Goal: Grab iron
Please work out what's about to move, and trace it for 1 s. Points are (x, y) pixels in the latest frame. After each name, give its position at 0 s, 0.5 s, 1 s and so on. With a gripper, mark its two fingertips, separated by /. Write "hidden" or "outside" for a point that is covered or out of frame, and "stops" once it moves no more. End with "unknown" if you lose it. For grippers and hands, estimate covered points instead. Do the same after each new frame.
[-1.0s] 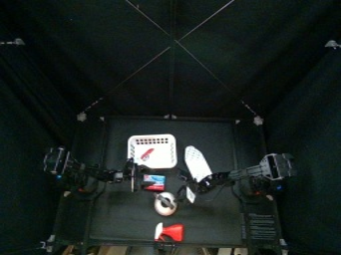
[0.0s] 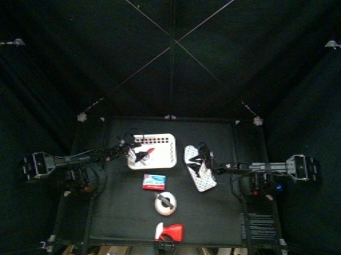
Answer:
right gripper: (189, 160)/(187, 166) (196, 157)/(193, 162) (196, 157)/(193, 162)

